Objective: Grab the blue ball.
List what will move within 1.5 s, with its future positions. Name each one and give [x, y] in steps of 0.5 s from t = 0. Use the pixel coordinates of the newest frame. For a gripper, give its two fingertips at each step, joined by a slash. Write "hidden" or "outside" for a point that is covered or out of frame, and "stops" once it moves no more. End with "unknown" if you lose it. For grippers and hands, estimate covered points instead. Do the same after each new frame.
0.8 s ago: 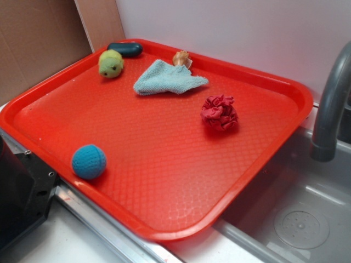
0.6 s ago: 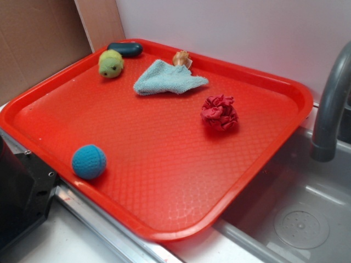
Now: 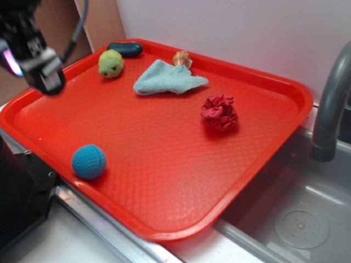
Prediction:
blue ball: [89, 162] [85, 161] [68, 152] [51, 144]
robot's right gripper: [29, 60]/[57, 70] [78, 137]/[106, 156] [90, 148]/[114, 169] [68, 144]/[84, 157]

